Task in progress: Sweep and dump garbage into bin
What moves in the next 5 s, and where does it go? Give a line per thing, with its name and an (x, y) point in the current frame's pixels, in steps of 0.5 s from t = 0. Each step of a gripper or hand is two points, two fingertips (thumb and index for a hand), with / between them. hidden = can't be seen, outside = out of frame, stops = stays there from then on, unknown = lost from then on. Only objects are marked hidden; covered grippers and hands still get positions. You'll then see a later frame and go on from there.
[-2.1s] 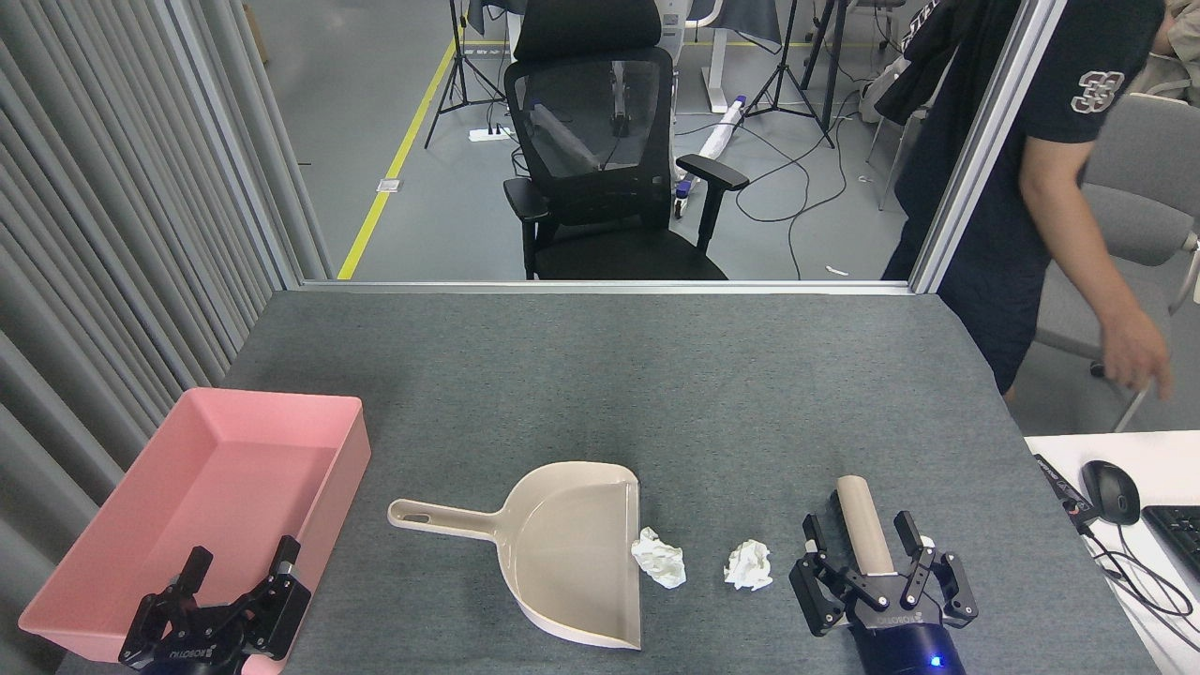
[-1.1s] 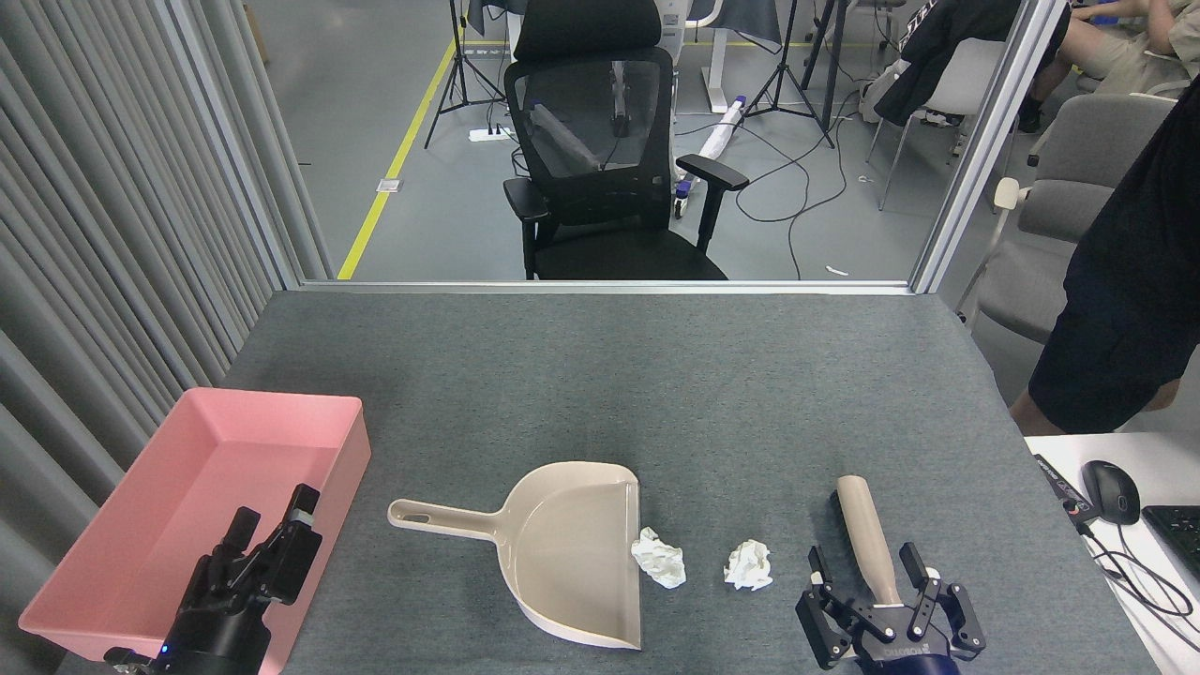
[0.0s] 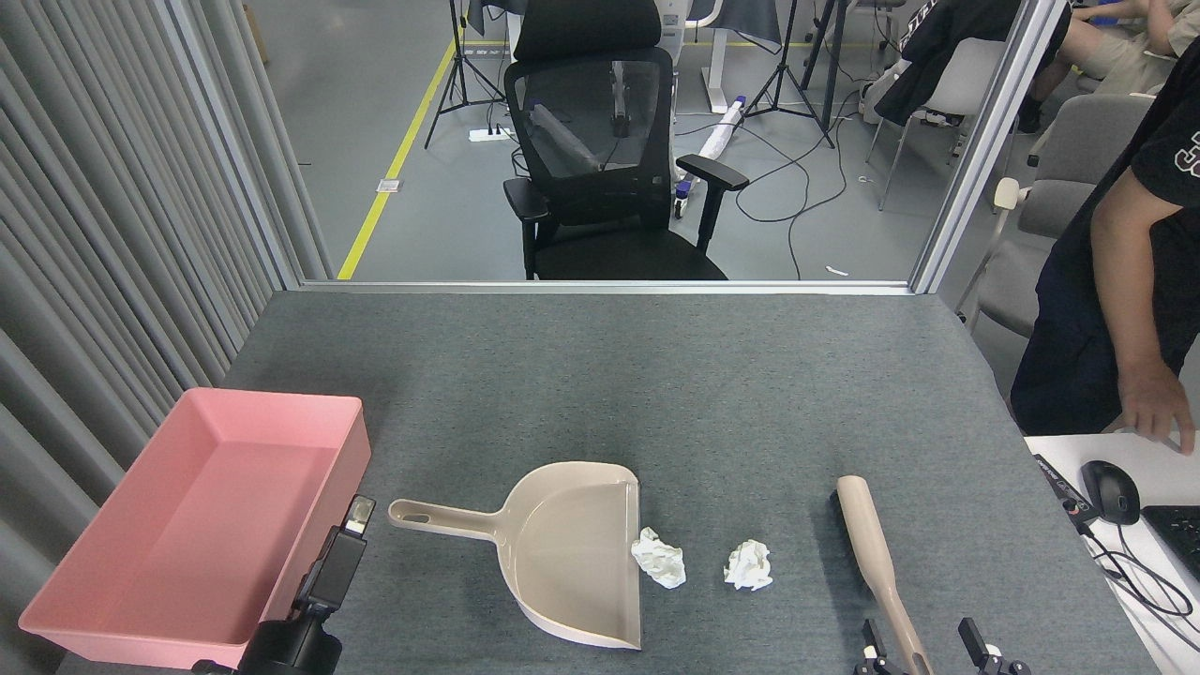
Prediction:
human hand on the left: (1189, 431)/(1185, 452) outside (1183, 446)/(1196, 463) outside (1189, 416)/(1198, 433) outside outside (1187, 412)/(1161, 418) (1140, 349)/(1118, 358) outside (1089, 399)/(1070, 415)
robot's right gripper: (961, 616)/(873, 618) (963, 638)/(876, 639) (963, 643)/(876, 643) (962, 651)/(876, 649) (955, 656)/(871, 652) (950, 639)/(869, 637) (941, 635)/(876, 634) (933, 632)/(877, 631) (917, 633)/(880, 633) (906, 632)/(891, 632) (904, 630)/(889, 630)

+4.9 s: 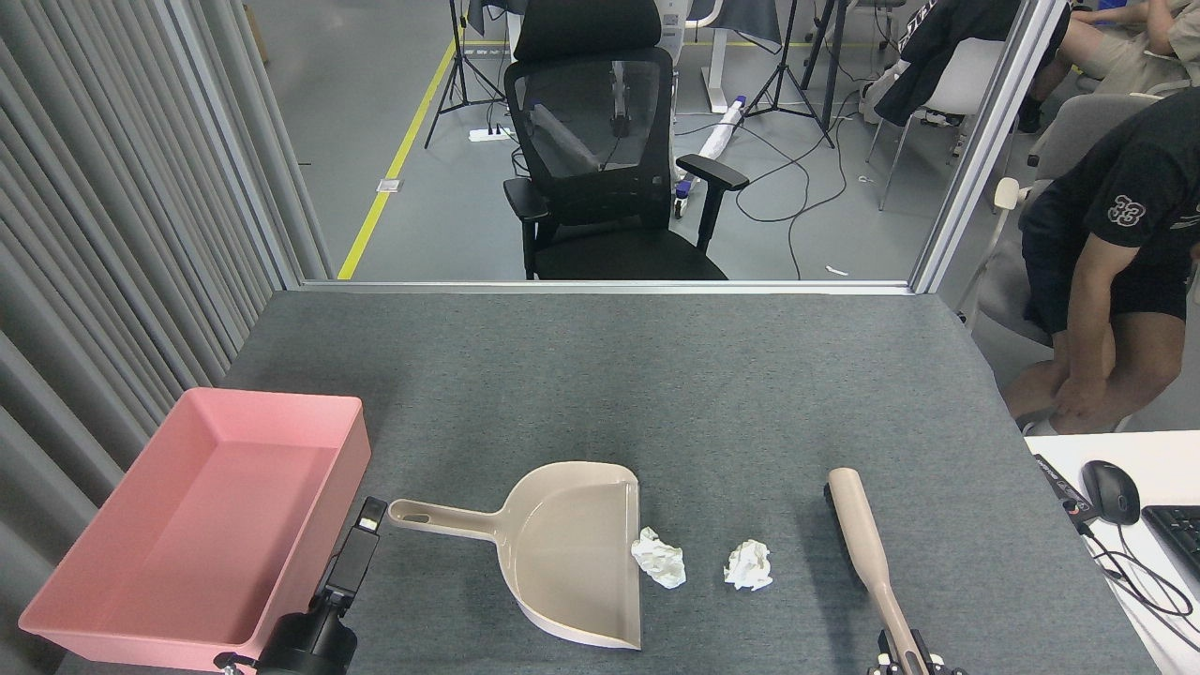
beige dustpan: (555, 547) (555, 547) (555, 547) (555, 547) (555, 547) (555, 547) (557, 546) (555, 544) (549, 541) (544, 537) (537, 520)
beige hand brush: (870, 562) (864, 564) (864, 569) (863, 572) (859, 574) (855, 572) (844, 581) (792, 590) (679, 567) (638, 534) (768, 547)
crumpled white paper ball: (658, 557) (658, 557) (658, 557) (658, 557) (658, 557) (658, 557) (658, 557) (640, 553) (587, 541) (547, 530) (531, 511)
crumpled white paper ball: (748, 564) (748, 564) (748, 564) (748, 564) (748, 564) (748, 564) (748, 564) (717, 560) (625, 549) (577, 534) (564, 509)
human hand on the left: (1091, 412)/(1069, 429) (1069, 354)/(1059, 371) (1019, 309)/(1004, 324) (1014, 309)/(998, 324) stops
robot's left gripper: (371, 542)/(388, 506) (400, 567)/(418, 530) (436, 556)/(453, 519) (449, 546)/(465, 510) (459, 530)/(471, 500) (455, 514)/(460, 499) (460, 511)/(463, 502) (458, 509)/(461, 500) (451, 504)/(454, 495) (448, 507)/(450, 498) (435, 504)/(434, 494)
robot's right gripper: (905, 630)/(889, 630) (896, 634)/(881, 634) (899, 640)/(884, 640) (897, 652)/(882, 652) (893, 649)/(878, 649) (890, 649)/(875, 649) (878, 658)/(866, 658) outside (703, 645)/(700, 645) (622, 584)/(619, 584) (822, 616)/(820, 615)

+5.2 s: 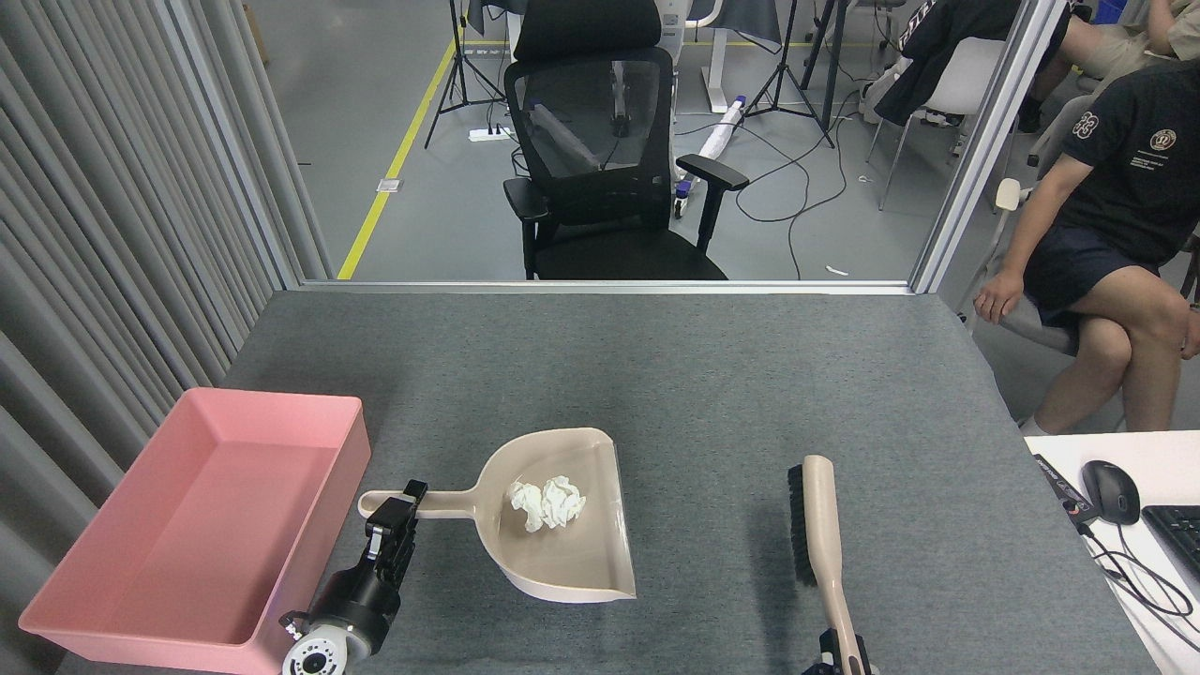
beige dustpan: (534, 514) (525, 481) (475, 453) (399, 428) (250, 426) (162, 462) (104, 489) (92, 486) (67, 444) (121, 396) (340, 414)
beige hand brush: (825, 557) (843, 580) stops
crumpled white paper ball: (529, 504) (515, 475) (465, 448) (390, 422) (237, 424) (149, 458) (100, 482) (128, 481) (180, 491) (233, 544) (233, 544)
crumpled white paper ball: (563, 501) (551, 470) (502, 442) (427, 417) (280, 413) (194, 449) (146, 477) (176, 492) (249, 488) (321, 486) (321, 486)
robot's left gripper: (433, 499)/(432, 489) (419, 473)/(417, 463) (394, 443)/(392, 432) (283, 431)/(280, 420) (117, 446)/(110, 433) (15, 481)/(9, 468) outside outside outside outside (242, 390)/(241, 378)
robot's right gripper: (842, 631)/(839, 631) (925, 672)/(850, 651) (948, 673)/(869, 652) (955, 671)/(876, 651) (953, 669)/(874, 650) (954, 665)/(875, 647) (953, 666)/(874, 647) (953, 668)/(873, 649) (953, 668)/(874, 649) (955, 667)/(875, 648) (975, 670)/(896, 649)

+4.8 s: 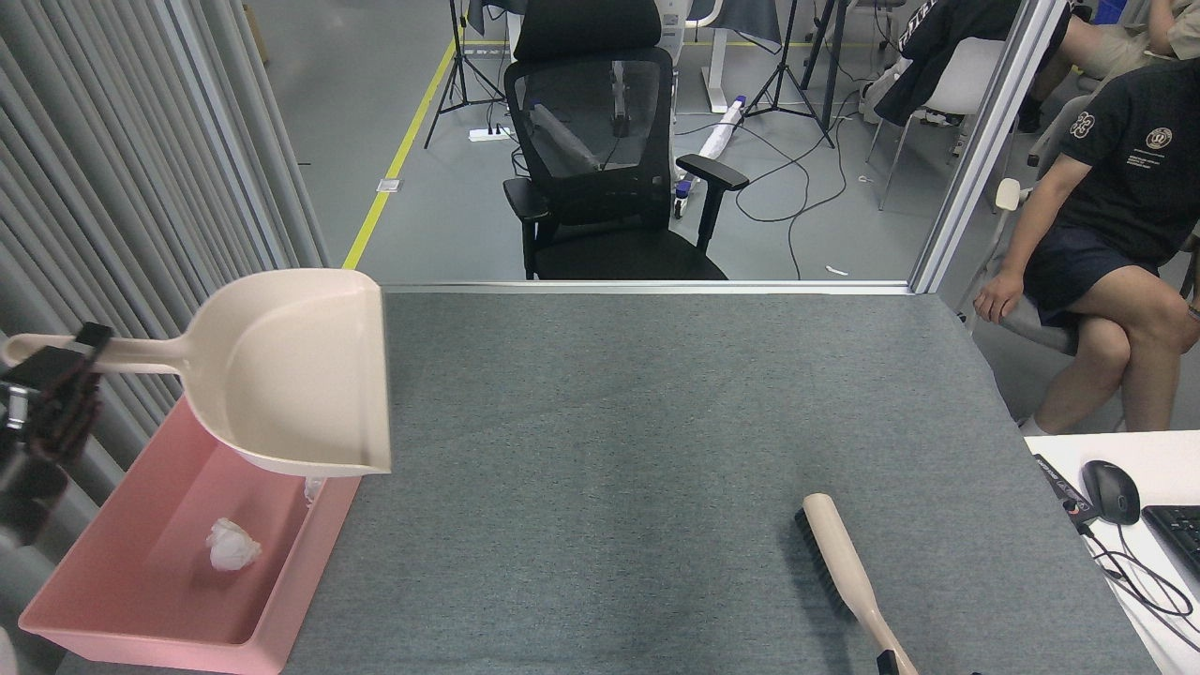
beige dustpan: (268, 369) (496, 509) (531, 540) (546, 533) stops
robot's left gripper: (130, 352)/(126, 339) (389, 478)/(393, 468) (433, 514)/(436, 502) (444, 510)/(448, 491) (437, 534)/(450, 492) (411, 576)/(428, 535) (383, 620)/(406, 583) (356, 607)/(399, 585) (349, 528)/(413, 530) (282, 500)/(359, 505) (242, 509)/(322, 506)
robot's right gripper: (968, 667)/(888, 648) (979, 671)/(899, 650) (978, 671)/(899, 650) (980, 672)/(900, 651) outside/(905, 654) (987, 673)/(906, 653) (1003, 640)/(919, 626) (1015, 611)/(925, 608) (972, 525)/(886, 520) (896, 494)/(811, 493) (885, 472)/(801, 471)

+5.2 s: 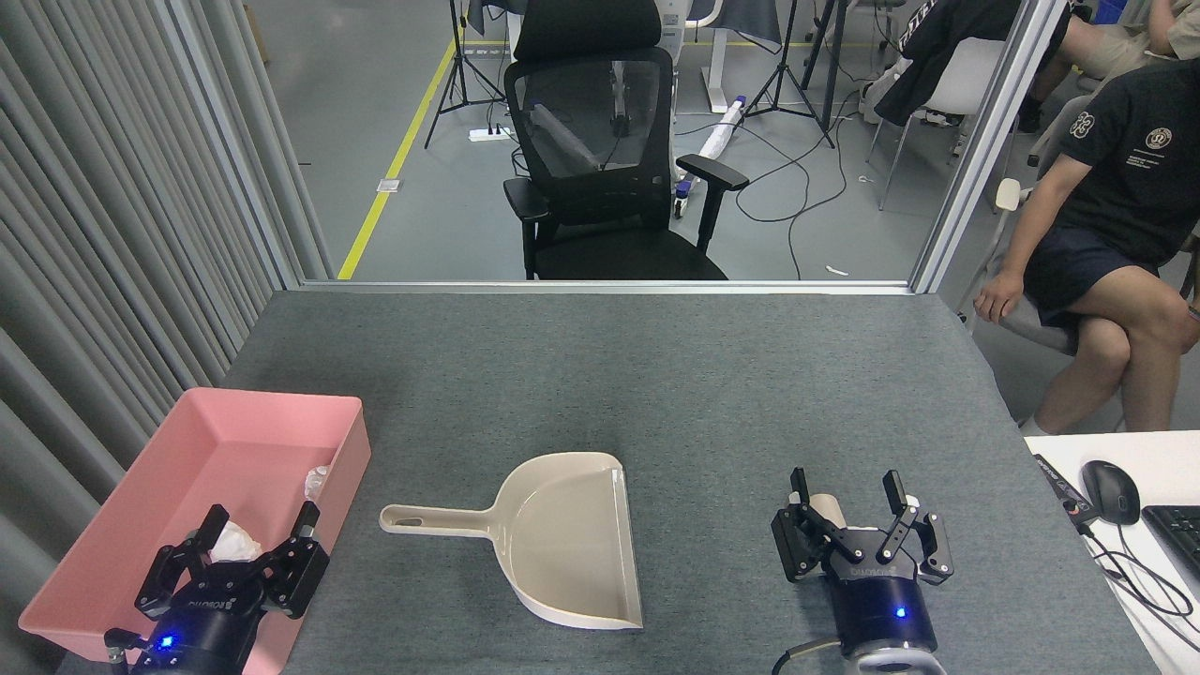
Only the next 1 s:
robot's right gripper: (884, 468)/(800, 467) (863, 474)/(781, 477) (855, 497)/(772, 499)

